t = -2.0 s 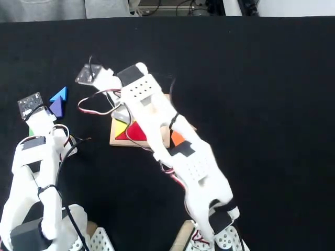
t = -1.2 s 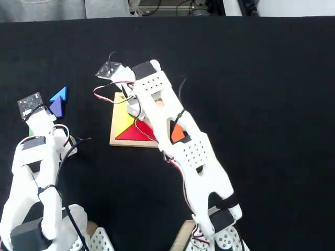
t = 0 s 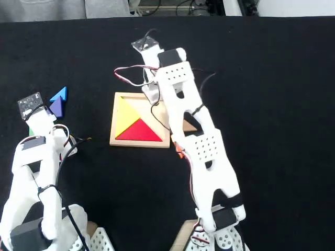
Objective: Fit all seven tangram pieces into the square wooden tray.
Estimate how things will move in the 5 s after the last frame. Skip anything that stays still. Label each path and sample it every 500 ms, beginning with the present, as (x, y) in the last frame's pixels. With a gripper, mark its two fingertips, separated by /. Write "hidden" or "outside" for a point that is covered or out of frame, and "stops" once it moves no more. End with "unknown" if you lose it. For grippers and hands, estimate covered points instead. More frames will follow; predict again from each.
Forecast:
square wooden tray: (141, 120) (143, 121) (145, 122) stops
yellow triangle: (125, 117) (127, 119) (129, 121) stops
red triangle: (139, 132) (142, 133) (145, 135) stops
orange parallelogram: (179, 140) (181, 141) (184, 142) (186, 142) (186, 142) (187, 142) (187, 143) (188, 144) (188, 145) (190, 145) (191, 146)
right gripper: (160, 105)/(166, 101) (164, 107)/(170, 104) (167, 109)/(174, 107) (169, 109)/(176, 107) (171, 107)/(178, 104) (182, 131)/(190, 127) (186, 142)/(195, 138) (185, 144)/(196, 140) (183, 146)/(196, 141) (185, 146)/(197, 141) (187, 145)/(198, 141)

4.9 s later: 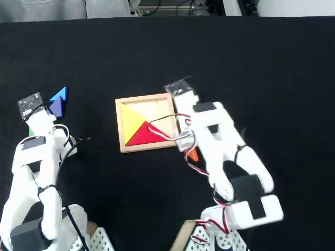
square wooden tray: (147, 123) (147, 123) (147, 123) (146, 123) (144, 124) (142, 124) stops
red triangle: (148, 135) (148, 135) (148, 135) (146, 136) (144, 136) (142, 136) stops
orange parallelogram: (191, 146) (191, 146) (192, 146) (189, 147) (186, 148) (182, 150) (183, 149) (184, 150) (185, 145) (185, 137) (171, 131)
right gripper: (187, 145)/(198, 141) (186, 146)/(198, 141) (185, 146)/(198, 142) (183, 145)/(197, 141) (182, 144)/(196, 139) (180, 143)/(195, 138) (178, 149)/(192, 143) (177, 151)/(189, 145) (180, 147)/(191, 142) (180, 139)/(191, 135) (167, 133)/(177, 129)

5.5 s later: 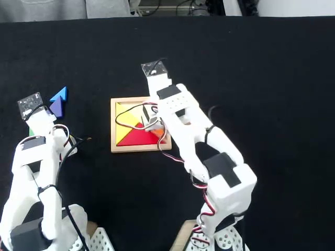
left gripper: (57, 146)/(71, 139) (57, 146)/(71, 139) (55, 144)/(70, 137) (45, 132)/(61, 125) (34, 121)/(53, 114) (30, 110)/(52, 107) (38, 108)/(64, 112) (42, 107)/(67, 115) (44, 106)/(69, 118) (46, 105)/(69, 122) (47, 106)/(68, 124)
right gripper: (153, 127)/(164, 122) (152, 127)/(164, 122) (153, 126)/(165, 121) (158, 121)/(171, 116) (163, 116)/(177, 111) (167, 116)/(182, 112) stops

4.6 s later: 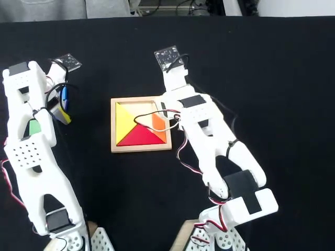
purple triangle: (56, 111) (57, 110) (61, 111) (62, 111) (63, 109) (63, 106) (66, 102) (85, 95) (108, 88) (117, 88) (149, 106)
left gripper: (47, 105)/(69, 123) (47, 106)/(68, 124) (50, 110)/(63, 124) (50, 111)/(65, 128) (53, 111)/(65, 127) (56, 106)/(63, 113) (61, 101)/(67, 105) (81, 93)/(87, 96) (104, 85)/(110, 86) (113, 83)/(120, 85) (145, 101)/(151, 102)
right gripper: (167, 116)/(182, 112) (167, 116)/(182, 112) (167, 116)/(182, 112) (167, 116)/(182, 112) (167, 116)/(182, 112) (167, 116)/(182, 112) (167, 116)/(182, 112) (177, 113)/(192, 110) (190, 109)/(205, 108) (196, 107)/(212, 107) (213, 106)/(229, 108)

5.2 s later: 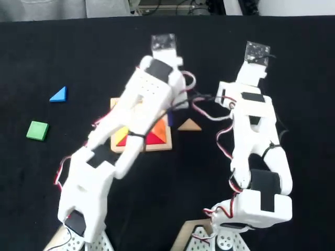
purple triangle: (170, 116) (176, 125) (173, 121) (172, 120) (172, 120) hidden (180, 123) (178, 122) (178, 123) (183, 121) (184, 122)
left gripper: (166, 111)/(173, 112) (173, 121)/(180, 121) (151, 99)/(173, 97) (96, 106)/(123, 101) (54, 133)/(79, 124) (62, 149)/(87, 138) (64, 151)/(89, 139) stops
right gripper: (224, 106)/(240, 109) (224, 106)/(240, 109) (218, 106)/(234, 108) (196, 114)/(212, 112) (167, 123)/(182, 118) (160, 123)/(174, 118) (173, 119)/(187, 116) (177, 116)/(191, 113) (172, 117)/(186, 116) (179, 116)/(194, 116) (172, 116)/(188, 114)

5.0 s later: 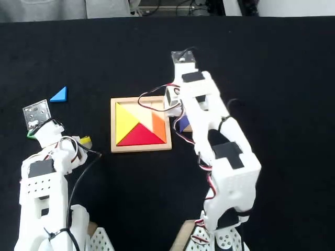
purple triangle: (184, 122) (183, 121) (183, 120) (177, 114) (164, 101) (158, 100) (157, 106) stops
right gripper: (172, 116)/(188, 114) (174, 116)/(188, 114) (177, 117)/(188, 113) (174, 114)/(183, 110) (163, 106)/(170, 101) (158, 106)/(164, 101) (156, 111)/(163, 105) (155, 112)/(162, 106) (155, 112)/(163, 106) (156, 110)/(165, 103) (163, 109)/(172, 102)

